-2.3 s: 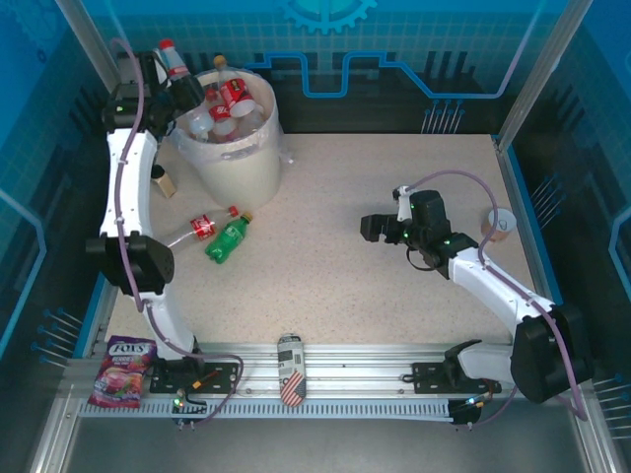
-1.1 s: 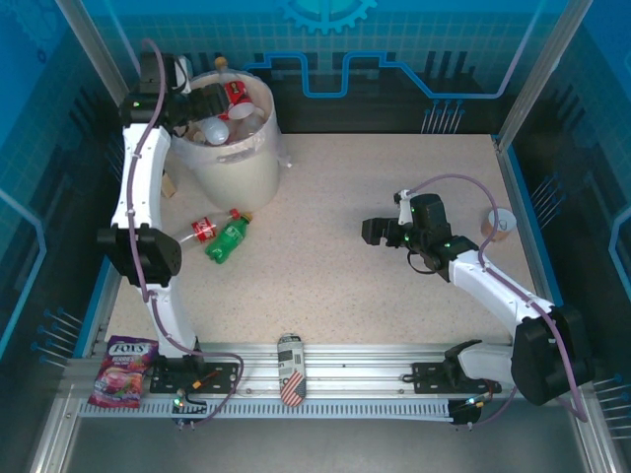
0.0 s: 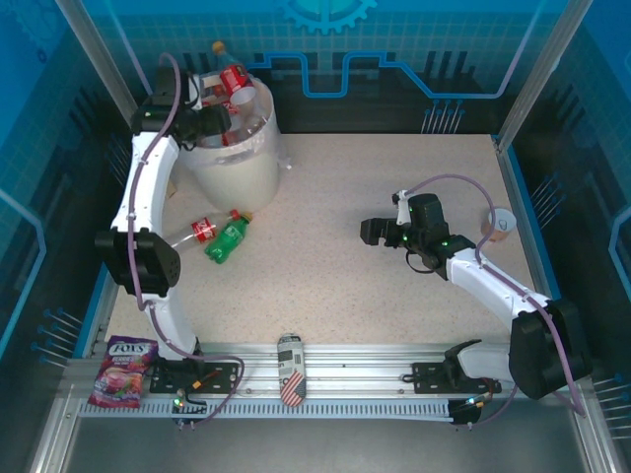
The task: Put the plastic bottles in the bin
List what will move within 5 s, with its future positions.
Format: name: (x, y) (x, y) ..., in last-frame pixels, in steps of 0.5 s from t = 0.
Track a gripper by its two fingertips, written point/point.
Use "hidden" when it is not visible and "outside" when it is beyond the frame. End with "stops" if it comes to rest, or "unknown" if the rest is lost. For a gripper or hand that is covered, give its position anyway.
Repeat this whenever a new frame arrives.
green plastic bottle: (228, 238) (228, 238) (228, 238) (228, 238) (233, 238) (245, 237) (250, 238) (251, 234) (254, 204) (244, 171) (217, 133)
robot's left gripper: (201, 126)/(223, 121) (181, 112)/(210, 105) (161, 188)/(191, 178) (199, 247)/(224, 232) (208, 245)/(234, 232) (228, 265)/(255, 255) (234, 247)/(262, 239) (241, 245)/(261, 241) (248, 241)/(267, 239) (222, 155)/(241, 151) (187, 83)/(205, 79)

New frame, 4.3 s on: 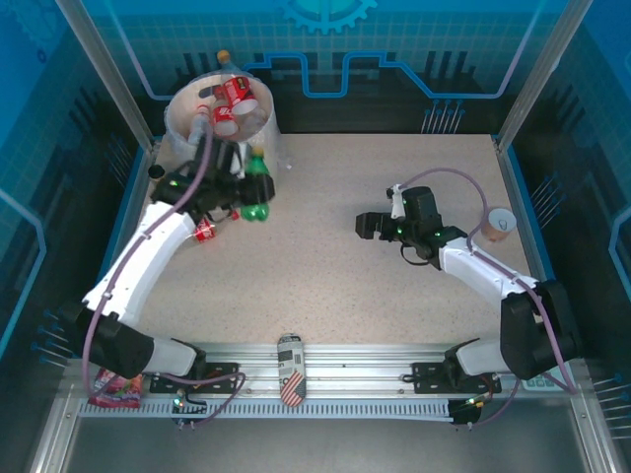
green plastic bottle: (255, 186) (228, 148) (200, 111) (192, 102) (196, 104) stops
robot's left gripper: (250, 193)/(269, 190) (195, 104)/(214, 100) (183, 100)/(200, 97) (179, 100)/(206, 103) (184, 104)/(216, 110) (174, 93)/(213, 100) (133, 131)/(178, 126) (144, 231)/(168, 207) (174, 254)/(175, 220) (182, 259)/(172, 230) (182, 253)/(175, 234)

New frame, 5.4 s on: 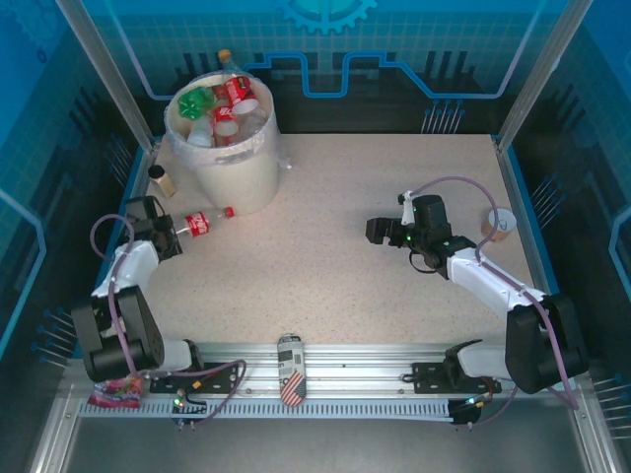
cola bottle with red cap: (187, 228) (167, 223) (180, 155) (197, 98) (185, 63) (196, 79) (215, 106) (220, 113) (219, 111) stops
robot's left gripper: (173, 244)/(167, 227) (151, 241)/(145, 225) (156, 171)/(153, 155) (180, 108)/(186, 92) (145, 55)/(159, 42) (184, 83)/(198, 75) (184, 97)/(215, 83) (194, 95)/(219, 87) (194, 101)/(212, 95) (186, 80)/(205, 77) (200, 98)/(238, 97)

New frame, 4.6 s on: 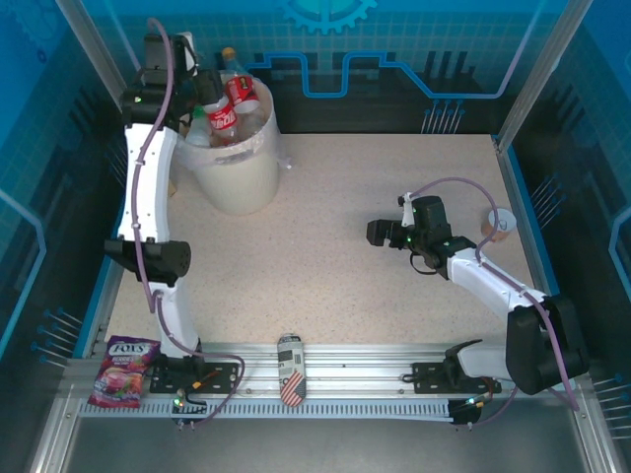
robot's left gripper: (192, 86)/(212, 83) (201, 99)/(239, 98) (175, 81)/(218, 79) (205, 94)/(223, 93) (201, 94)/(223, 91) (200, 93)/(226, 88) (178, 113)/(215, 109) (180, 232)/(218, 225) (185, 235)/(220, 230) (192, 225)/(226, 221) (199, 222)/(232, 219)
robot's right gripper: (372, 228)/(402, 229) (370, 229)/(400, 230) (366, 233)/(396, 232) (366, 233)/(395, 233) (366, 233)/(395, 233) (365, 232)/(395, 232) (367, 221)/(398, 219) (399, 218)/(434, 213) (410, 231)/(445, 227) (411, 228)/(445, 225) (412, 221)/(446, 218)

